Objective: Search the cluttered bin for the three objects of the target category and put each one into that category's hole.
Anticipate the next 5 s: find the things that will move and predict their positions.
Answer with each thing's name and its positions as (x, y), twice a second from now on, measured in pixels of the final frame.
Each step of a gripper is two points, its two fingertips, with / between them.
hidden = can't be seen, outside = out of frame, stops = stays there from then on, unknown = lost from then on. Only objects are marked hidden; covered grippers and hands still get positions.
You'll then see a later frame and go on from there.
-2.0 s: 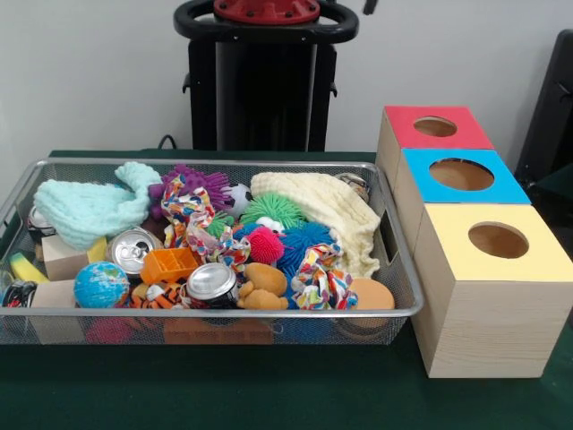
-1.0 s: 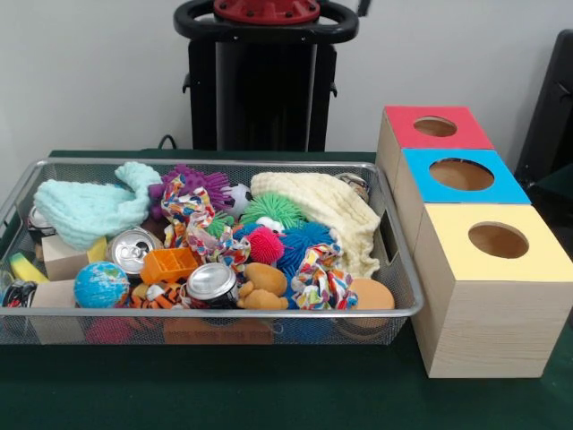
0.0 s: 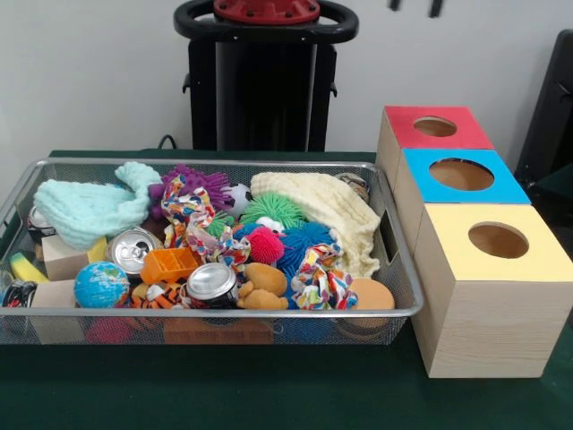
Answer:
gripper: (431, 16)/(402, 10) outside outside outside (393, 7)/(363, 0) (339, 12)/outside (266, 16)/(242, 3) (341, 0)/outside (287, 4)/outside outside outside

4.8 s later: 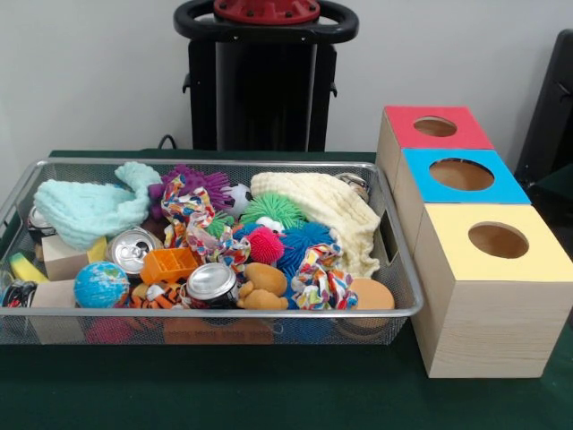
gripper: outside outside (264, 10)/(242, 0) (298, 10)/outside (209, 4)/outside outside (189, 10)/outside (171, 70)/(152, 60) (190, 110)/(166, 100) (182, 165)/(156, 154) (218, 222)/(188, 211)

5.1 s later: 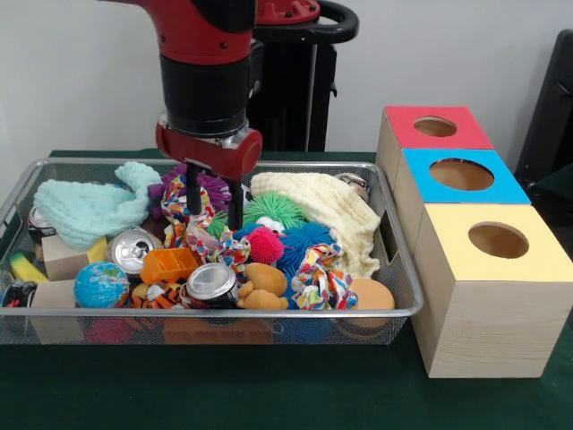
gripper: (211, 219)/(182, 208) (224, 213)/(192, 202) (215, 200)/(184, 189) (219, 187)/(188, 176) (227, 175)/(194, 165) (219, 162)/(186, 151) (173, 157)/(143, 145) (205, 172)/(174, 160) (354, 183)/(315, 174) (352, 183)/(312, 173) (135, 150)/(105, 137)

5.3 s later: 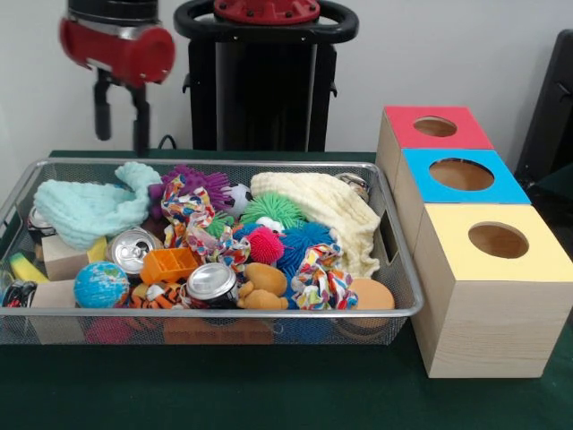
gripper: (130, 149)/(101, 137) (281, 165)/(244, 155) (313, 204)/(275, 195) (288, 225)/(254, 216) (234, 203)/(205, 194) (233, 204)/(206, 196) (253, 187)/(227, 179) (228, 177)/(202, 169) (190, 181)/(165, 172) (148, 184)/(123, 173) (131, 219)/(104, 207)

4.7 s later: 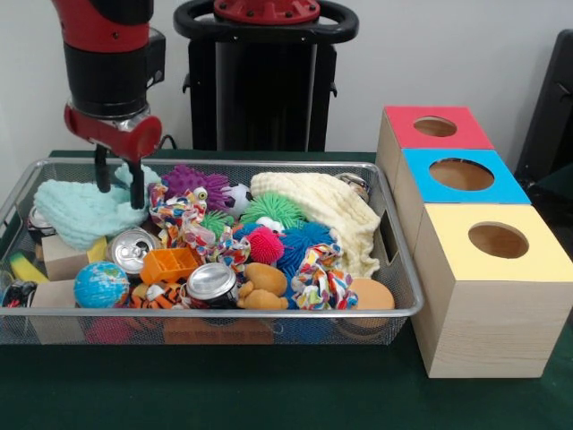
gripper: (130, 202)/(104, 190) (144, 223)/(116, 212) (165, 230)/(136, 219) (188, 238)/(158, 229) (220, 228)/(190, 220) (233, 217)/(203, 211) (237, 207)/(209, 201) (225, 202)/(197, 196) (197, 175)/(190, 174) (181, 171)/(179, 171) (194, 174)/(163, 166)

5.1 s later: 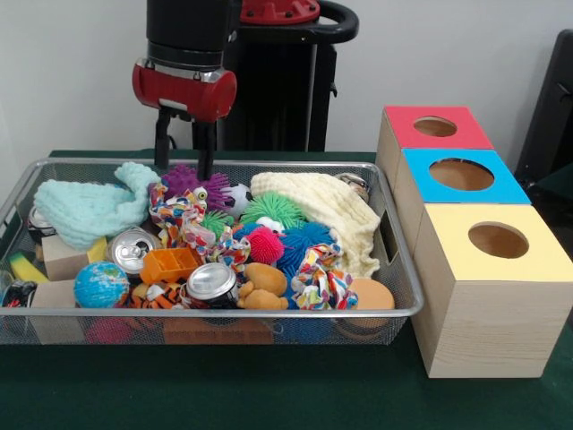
gripper: (194, 175)/(162, 166) (176, 170)/(176, 170) (178, 174)/(151, 166) (170, 166)/(147, 160) (153, 158)/(145, 155) (165, 166)/(130, 156) (170, 202)/(170, 202) (239, 200)/(211, 195) (261, 199)/(229, 194) (259, 190)/(229, 187) (195, 169)/(167, 164)

